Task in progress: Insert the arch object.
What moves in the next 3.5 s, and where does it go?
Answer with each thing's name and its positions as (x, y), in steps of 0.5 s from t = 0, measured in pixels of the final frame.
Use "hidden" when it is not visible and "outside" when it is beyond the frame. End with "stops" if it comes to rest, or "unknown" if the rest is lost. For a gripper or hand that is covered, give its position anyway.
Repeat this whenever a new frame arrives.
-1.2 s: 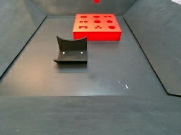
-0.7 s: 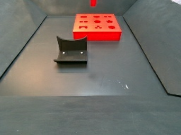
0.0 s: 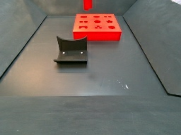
red arch peg: (88, 5) (85, 7) (83, 9) (82, 11) (81, 12) (82, 14) stops

